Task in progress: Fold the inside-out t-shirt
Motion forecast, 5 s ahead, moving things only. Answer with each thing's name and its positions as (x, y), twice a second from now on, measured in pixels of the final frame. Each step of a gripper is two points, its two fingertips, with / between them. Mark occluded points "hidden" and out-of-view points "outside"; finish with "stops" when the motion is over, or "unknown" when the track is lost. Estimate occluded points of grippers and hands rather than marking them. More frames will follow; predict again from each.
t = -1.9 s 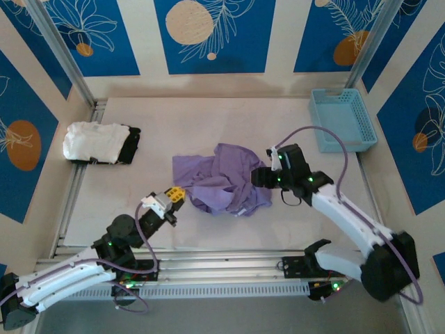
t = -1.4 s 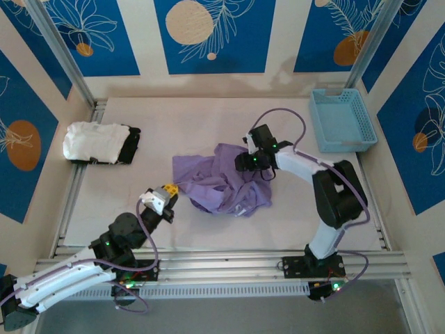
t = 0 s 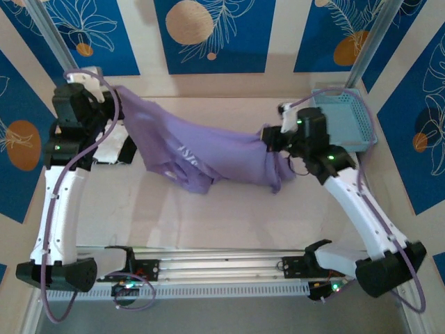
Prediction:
purple t-shirt: (200, 152) (209, 171) (209, 172) (208, 170) (203, 160) (186, 151) (189, 143) (192, 142) (195, 151) (207, 160) (188, 111)
robot's left gripper: (114, 92)/(114, 92) (121, 124)/(121, 124) (125, 124)/(125, 124) (126, 124)/(126, 124) (110, 115)/(110, 115) (85, 110)/(85, 110) (99, 120)/(99, 120) (49, 69)/(49, 69) (14, 43)/(14, 43) (97, 47)/(97, 47) (64, 53)/(64, 53)
robot's right gripper: (264, 130)/(265, 130) (241, 153)/(249, 152) (247, 170)/(256, 171) (248, 163)/(251, 164) (283, 132)/(283, 132) (276, 142)/(276, 142) (279, 140)/(280, 140) (331, 95)/(331, 94) (358, 95)/(359, 95) (323, 81)/(324, 81) (339, 95)/(340, 95)

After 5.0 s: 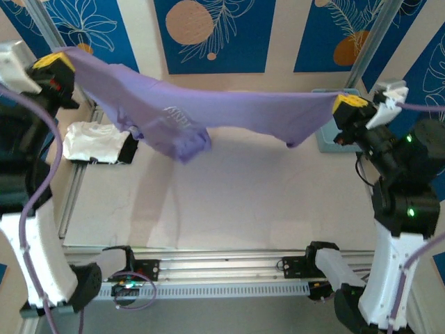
purple t-shirt: (188, 111) (184, 141) (213, 168) (214, 168) (214, 168) (214, 168) (213, 167) (209, 164) stops
robot's left gripper: (63, 54)/(63, 54) (2, 41)/(2, 41) (96, 31)/(96, 31) (149, 68)/(159, 67) (165, 109)/(181, 107) (236, 189)/(245, 203) (251, 206)/(254, 215) (232, 203)/(232, 203) (226, 200)/(226, 200) stops
robot's right gripper: (340, 95)/(340, 95) (371, 101)/(372, 101) (331, 74)/(332, 73) (283, 82)/(289, 82) (282, 135)/(293, 136) (287, 192)/(299, 195) (291, 201)/(300, 202) (273, 177)/(274, 177) (262, 171)/(271, 171) (258, 189)/(271, 185) (273, 178)/(280, 175)

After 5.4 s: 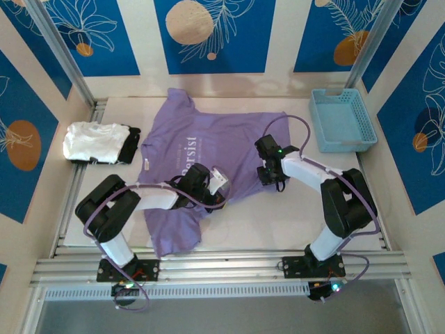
purple t-shirt: (207, 164) (207, 164) (207, 164) (207, 164) (208, 163) (210, 159) (212, 155) (213, 154) (213, 154) (213, 154) (210, 141)
robot's left gripper: (226, 202)/(226, 202) (226, 202)/(226, 202) (226, 202)/(226, 202) (227, 203)/(227, 203) (235, 189)/(237, 191) (193, 179)/(204, 180) (206, 156)/(216, 154) (178, 176)/(192, 176) (170, 218)/(181, 217) (178, 217)/(178, 217) (146, 120)/(146, 120)
robot's right gripper: (267, 179)/(275, 177) (262, 178)/(270, 175) (266, 174)/(269, 173) (266, 179)/(269, 179) (285, 160)/(286, 160) (292, 163)/(292, 163) (296, 159)/(296, 159) (294, 156)/(295, 156) (290, 158)/(291, 158) (292, 158)/(292, 158) (315, 118)/(315, 118)

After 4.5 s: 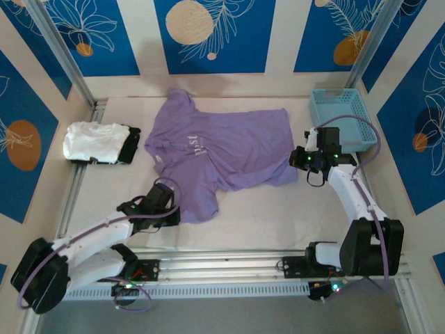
purple t-shirt: (213, 154) (210, 141) (204, 147) (211, 136) (210, 135) (213, 160) (216, 185) (219, 168) (216, 163) stops
robot's left gripper: (178, 217)/(178, 217) (144, 119)/(144, 119) (93, 61)/(93, 61) (124, 53)/(124, 53) (79, 43)/(79, 43) outside (115, 48)/(115, 48) (166, 86)/(177, 85) (160, 112)/(176, 107) (166, 178)/(181, 173) (157, 199)/(174, 195)
robot's right gripper: (292, 158)/(292, 158) (315, 117)/(316, 117) (350, 97)/(351, 96) (311, 78)/(312, 78) (337, 71)/(338, 70) (388, 86)/(389, 85) (340, 69)/(340, 69) (284, 96)/(292, 96) (282, 125)/(293, 127) (300, 184)/(311, 191) (299, 194)/(306, 198)

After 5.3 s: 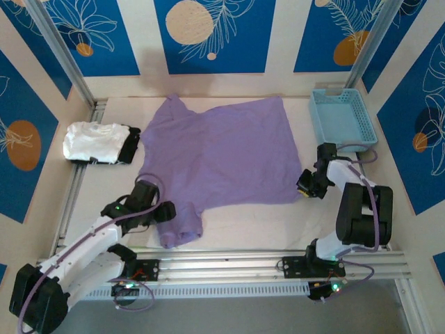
purple t-shirt: (216, 163) (216, 163) (216, 162) (217, 151) (218, 143) (217, 140) (216, 139) (216, 139) (216, 139) (218, 139) (232, 159)
robot's left gripper: (157, 215)/(172, 211) (158, 238)/(167, 236) (161, 229)/(161, 229) (154, 180)/(154, 180) (148, 154)/(148, 154) (148, 135)/(153, 130) (157, 157)/(166, 151) (163, 168)/(172, 163) (161, 169)/(170, 164) (166, 172)/(176, 167) (171, 189)/(181, 185)
robot's right gripper: (301, 191)/(302, 192) (301, 188)/(301, 188) (303, 187)/(303, 187) (306, 166)/(306, 166) (300, 151)/(300, 152) (289, 131)/(294, 134) (278, 149)/(287, 151) (275, 137)/(283, 138) (281, 138)/(289, 139) (285, 156)/(295, 156) (304, 183)/(314, 184)

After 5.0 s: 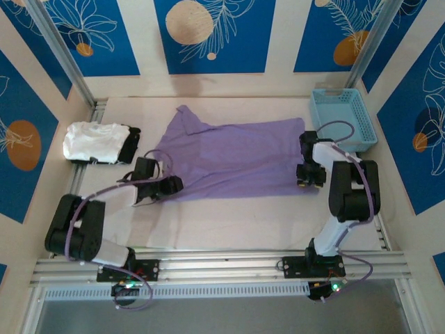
purple t-shirt: (232, 159) (231, 163) (231, 163) (231, 163) (230, 163) (229, 164) (229, 173) (225, 183) stops
robot's left gripper: (171, 190)/(181, 185) (161, 193)/(170, 187) (160, 195)/(168, 190) (160, 195)/(168, 190) (156, 194)/(166, 188) (170, 176)/(181, 171) (169, 193)/(180, 188) (164, 161)/(175, 156) (168, 145)/(179, 140) (166, 133)/(177, 129) (168, 128)/(177, 124)
robot's right gripper: (304, 184)/(314, 184) (205, 181)/(214, 169) (187, 191)/(191, 182) (199, 162)/(199, 161) (227, 152)/(235, 149) (280, 169)/(296, 174) (290, 183)/(300, 194) (289, 149)/(302, 156) (291, 136)/(305, 140) (296, 138)/(298, 139) (296, 138)/(297, 139)

